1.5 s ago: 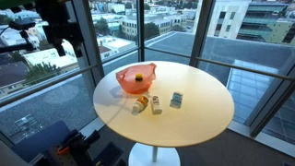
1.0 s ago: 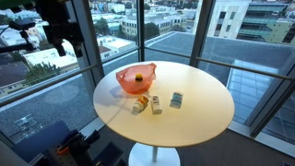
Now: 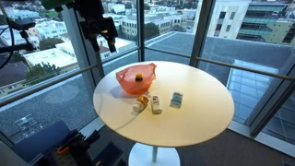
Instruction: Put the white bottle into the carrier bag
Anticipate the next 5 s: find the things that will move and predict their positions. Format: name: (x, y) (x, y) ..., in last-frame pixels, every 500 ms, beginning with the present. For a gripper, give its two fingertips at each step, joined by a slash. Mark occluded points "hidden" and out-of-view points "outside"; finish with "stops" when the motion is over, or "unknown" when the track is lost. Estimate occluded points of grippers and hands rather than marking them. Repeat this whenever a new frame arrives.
gripper: (112, 53)/(98, 52) (126, 63)/(112, 60) (130, 66)/(116, 63) (130, 72)/(116, 68) (136, 82)/(123, 77) (141, 92)/(128, 85) (143, 100)/(130, 93) (143, 102)/(131, 95) (145, 103)/(133, 96) (146, 105)/(134, 98) (147, 106)/(135, 99)

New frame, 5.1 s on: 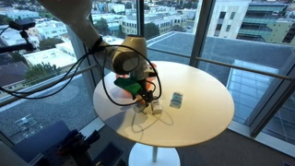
white bottle with orange label: (141, 104) (141, 104) (140, 99) (135, 88) (130, 79) (126, 73) (128, 75) (129, 74) (130, 77) (132, 82) (132, 83)
gripper: (147, 106)/(135, 100) (145, 107)/(137, 103) (145, 103)/(137, 99) (140, 92)/(131, 89) (133, 79)/(124, 77) (130, 76)/(121, 74) (132, 78)/(124, 76) (133, 76)/(126, 75) (134, 79)/(127, 77) (136, 80)/(125, 78) (138, 77)/(126, 75)

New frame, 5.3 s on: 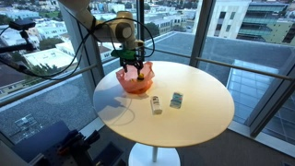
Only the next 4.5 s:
gripper: (139, 74)/(127, 72) (140, 72)/(129, 71) (141, 74)/(130, 72) (141, 74)/(129, 72) (140, 75)/(128, 73) (140, 75)/(129, 73) (140, 77)/(129, 75) (140, 75)/(129, 72) (141, 64)/(129, 63) (137, 64)/(125, 62)

